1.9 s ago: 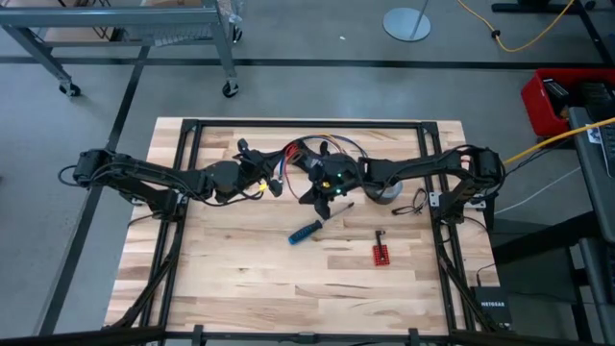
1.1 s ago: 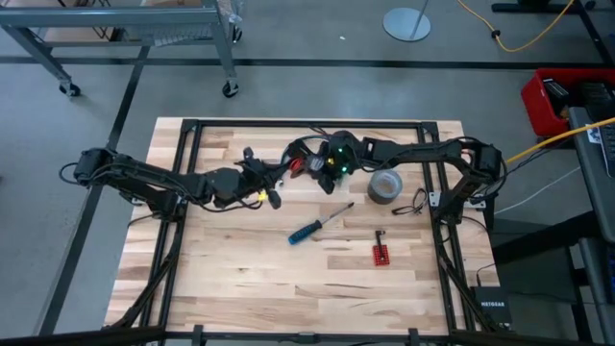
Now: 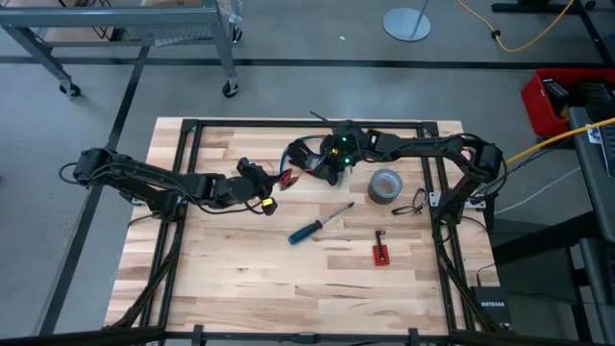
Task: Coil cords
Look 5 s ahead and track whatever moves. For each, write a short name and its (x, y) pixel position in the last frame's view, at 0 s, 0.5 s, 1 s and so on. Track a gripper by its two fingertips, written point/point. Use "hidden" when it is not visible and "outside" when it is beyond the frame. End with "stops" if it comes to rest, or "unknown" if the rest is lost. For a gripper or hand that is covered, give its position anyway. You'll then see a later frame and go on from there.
black spool of red wire: (286, 179) (288, 177) (289, 174) (290, 170) (290, 167) (290, 165) (298, 169) (303, 168) stops
robot's left gripper: (280, 179)/(280, 179) (279, 180)/(279, 180) (281, 175)/(281, 175) (286, 170)/(286, 170) (285, 169)/(285, 169) (285, 167)/(285, 167) (295, 169)/(295, 169) stops
robot's right gripper: (314, 172)/(314, 172) (300, 163)/(300, 163) (291, 183)/(292, 183) (288, 181)/(288, 181) (288, 178)/(288, 177) (293, 178)/(293, 177) (301, 179)/(301, 178) (302, 184)/(303, 183) (302, 185)/(303, 184) (310, 178)/(311, 178) (308, 180)/(313, 174)

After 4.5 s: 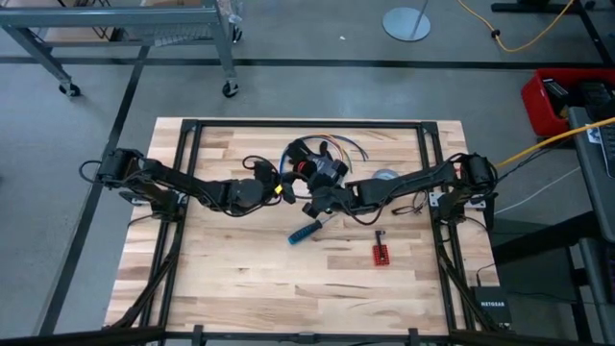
black spool of red wire: (305, 169) (305, 169) (302, 167) (299, 176) (297, 189) (294, 201) (290, 205) (290, 205) (286, 208) stops
robot's left gripper: (298, 173)/(298, 173) (298, 173)/(298, 173) (295, 168)/(295, 168) (292, 178)/(292, 178) (283, 187)/(283, 187) (286, 203)/(286, 203) (284, 206)/(284, 206) (284, 206)/(284, 206) (279, 210)/(279, 210) (275, 212)/(277, 212) (270, 210)/(275, 210)
robot's right gripper: (310, 178)/(311, 178) (308, 180)/(313, 174) (317, 184)/(323, 175) (334, 182)/(339, 174) (352, 175)/(359, 168) (361, 169)/(368, 162) (380, 155)/(388, 148) (396, 145)/(405, 138) (407, 139)/(416, 132) stops

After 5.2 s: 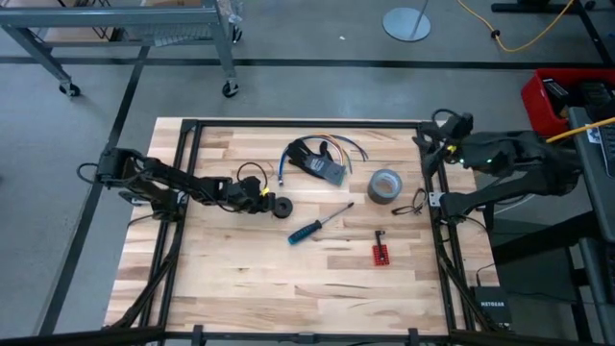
robot's left gripper: (270, 209)/(275, 209) (264, 217)/(269, 216) (253, 211)/(257, 211) (243, 178)/(246, 181) (243, 172)/(244, 179) (246, 180)/(246, 186) (246, 183)/(246, 189) (247, 186)/(247, 193) (248, 195)/(247, 201) (246, 201)/(246, 207) (245, 201)/(245, 207)
robot's right gripper: (411, 139)/(419, 131) (413, 137)/(420, 129) (420, 135)/(427, 127) (436, 140)/(441, 133) (412, 158)/(415, 151) (404, 172)/(406, 164) (391, 186)/(392, 179) (381, 204)/(380, 195) (381, 211)/(379, 202) stops

